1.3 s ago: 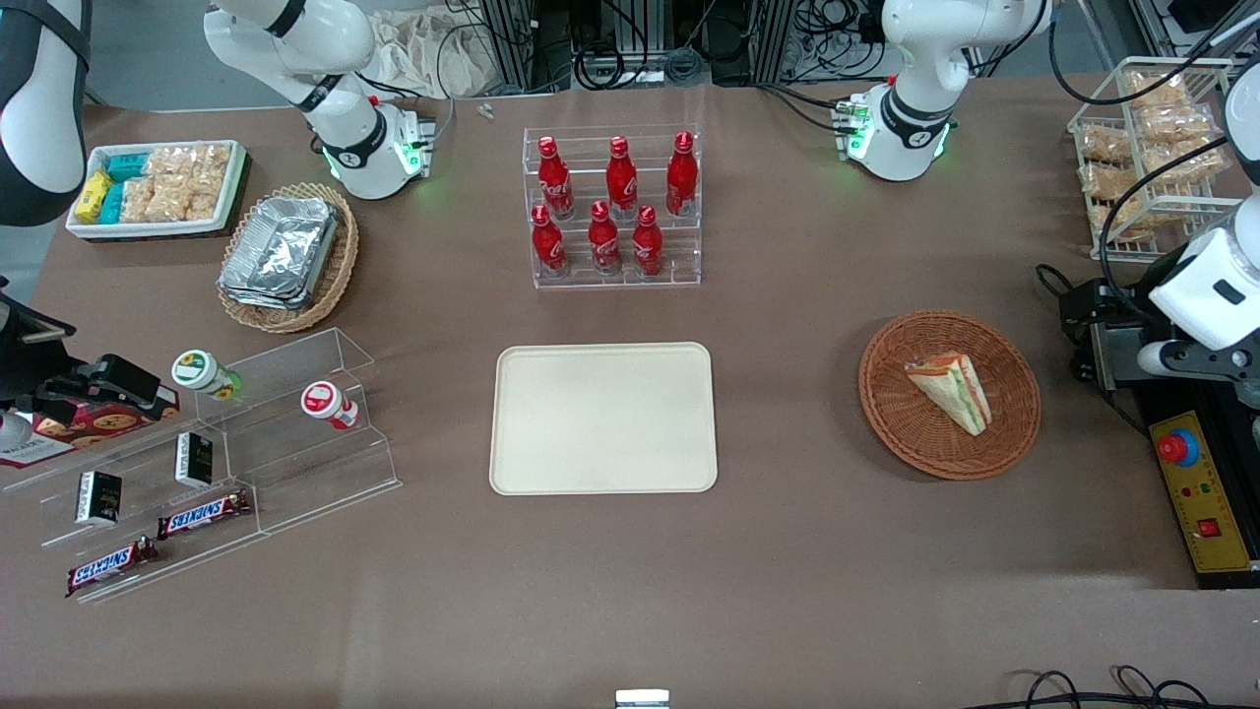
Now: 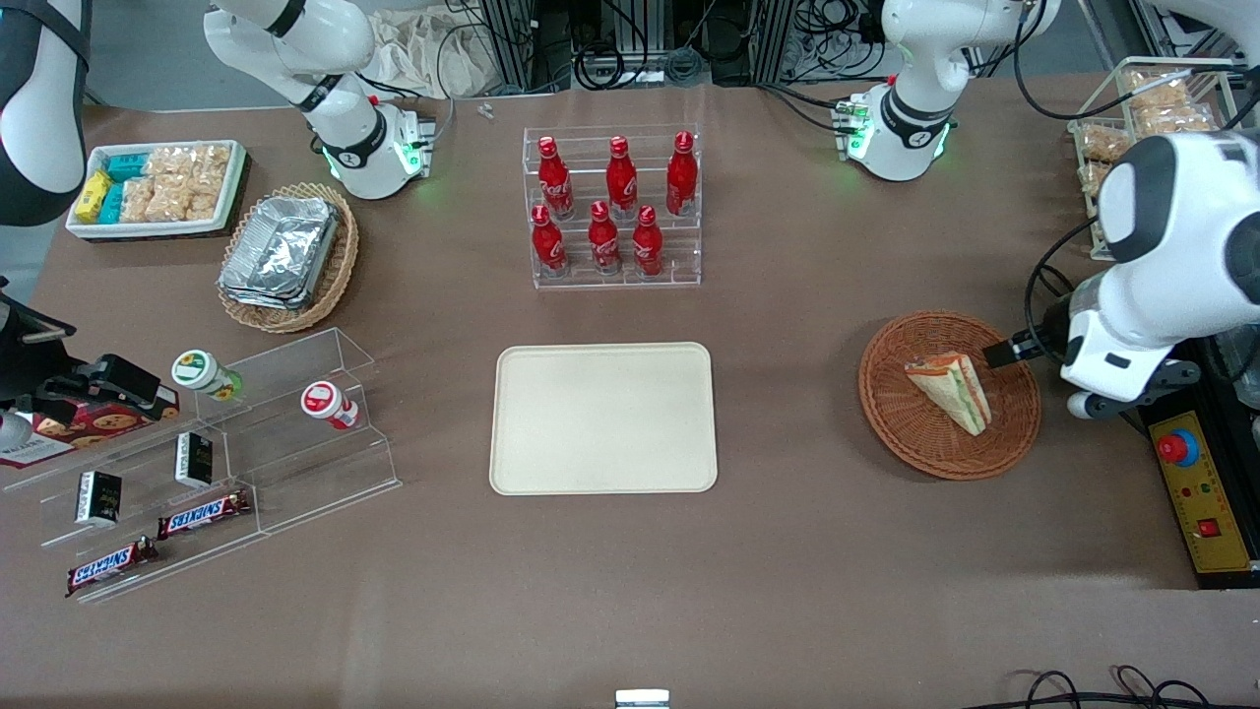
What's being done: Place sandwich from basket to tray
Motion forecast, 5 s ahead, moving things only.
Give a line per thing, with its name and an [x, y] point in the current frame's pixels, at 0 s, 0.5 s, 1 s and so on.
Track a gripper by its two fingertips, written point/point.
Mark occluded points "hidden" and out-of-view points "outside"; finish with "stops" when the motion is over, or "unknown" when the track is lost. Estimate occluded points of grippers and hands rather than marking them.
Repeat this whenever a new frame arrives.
triangular sandwich: [951, 390] [951, 390] [951, 390] [951, 390] [954, 391] [979, 383] [1017, 348] [851, 354] [731, 406] [695, 419] [689, 420]
gripper: [992, 361]/[1051, 336] [957, 378]/[997, 340] [949, 381]/[986, 344] [940, 383]/[976, 347] [944, 381]/[963, 361] [974, 375]/[982, 366] [1017, 328]/[1029, 320] [853, 321]/[866, 319] [722, 381]/[733, 380] [690, 397]/[700, 396] [679, 399]/[705, 398]

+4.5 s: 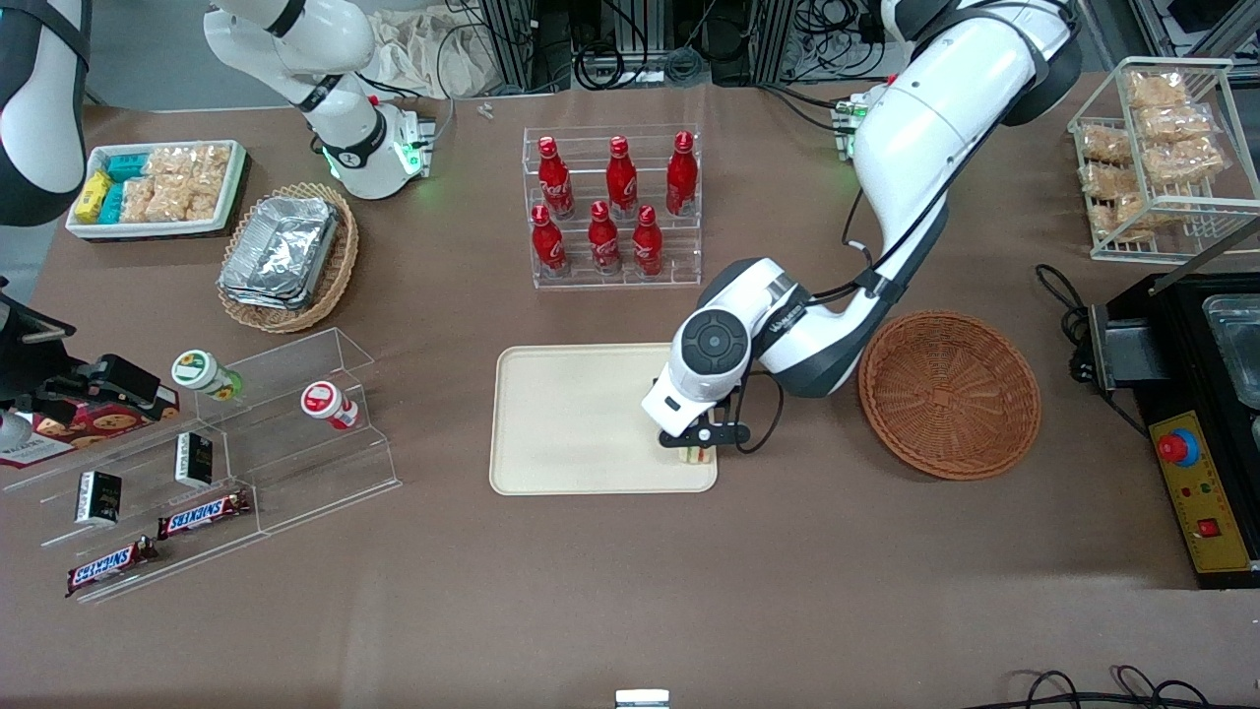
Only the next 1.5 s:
gripper: [689, 398]/[700, 397] [678, 400]/[706, 398] [686, 414]/[742, 407] [806, 407]/[874, 393]

